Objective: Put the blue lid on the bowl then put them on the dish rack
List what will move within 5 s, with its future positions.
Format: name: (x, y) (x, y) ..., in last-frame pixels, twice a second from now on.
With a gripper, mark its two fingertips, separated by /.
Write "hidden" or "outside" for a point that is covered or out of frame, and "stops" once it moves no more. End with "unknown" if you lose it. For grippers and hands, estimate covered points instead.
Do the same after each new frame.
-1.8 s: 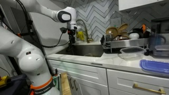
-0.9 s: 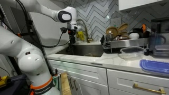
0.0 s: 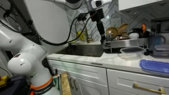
blue plastic lid: (157, 67) (157, 67) (157, 67) (157, 67) (157, 67) (157, 67) (157, 67) (157, 67) (159, 67) (162, 66) (161, 59)
gripper: (104, 40)/(102, 36) (106, 40)/(104, 36) (134, 51)/(129, 44) (146, 57)/(140, 48) (151, 60)/(144, 50) (156, 70)/(149, 57) (158, 75)/(152, 61) (157, 77)/(154, 66) (158, 74)/(156, 68) (166, 70)/(165, 69) outside

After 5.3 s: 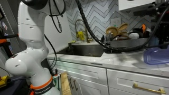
blue plastic lid: (161, 55) (141, 41) (131, 40) (131, 43) (133, 45) (134, 47) (134, 48) (133, 51) (136, 51) stops
gripper: (164, 49)/(162, 48) (139, 34)/(138, 34) (129, 38)/(128, 38) (131, 39)/(130, 38) (132, 42)/(132, 41) (136, 44)/(136, 44) (137, 45)/(136, 45) (138, 46)/(132, 44) (140, 43)/(130, 40) (141, 41)/(130, 38) (141, 40)/(130, 37)

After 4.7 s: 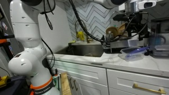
blue plastic lid: (137, 51) (137, 51) (137, 51) (137, 51) (137, 51) (137, 51) (136, 51) (135, 50) (133, 46) (130, 32) (122, 22)
clear plastic bowl: (133, 54) (133, 54) (133, 54) (133, 54) (133, 54) (133, 54) (133, 53) (133, 52) (133, 48) (130, 35) (123, 25)
gripper: (141, 41)/(130, 37) (140, 40)/(130, 38) (133, 43)/(120, 40) (130, 44)/(118, 41) (125, 52)/(112, 49) (126, 51)/(114, 50) (122, 52)/(117, 52) (120, 51)/(119, 51) (121, 46)/(120, 46) (119, 34)/(118, 34) (111, 25)/(110, 26)

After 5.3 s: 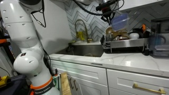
blue plastic lid: (120, 22) (121, 23) (121, 25) (120, 28) (119, 29) (118, 29) (119, 31) (119, 32) (120, 34) stops
clear plastic bowl: (120, 24) (122, 25) (121, 28) (120, 30) (119, 31) (118, 32) (119, 32) stops
gripper: (111, 25)/(110, 25) (112, 25)/(112, 25) (112, 27)/(111, 28) (112, 28)/(111, 28) (111, 29)/(110, 29) (111, 29)/(110, 29) (111, 29)/(109, 29) (115, 30)/(108, 29) (119, 29)/(109, 29) (120, 18)/(110, 20) (120, 9)/(109, 10)

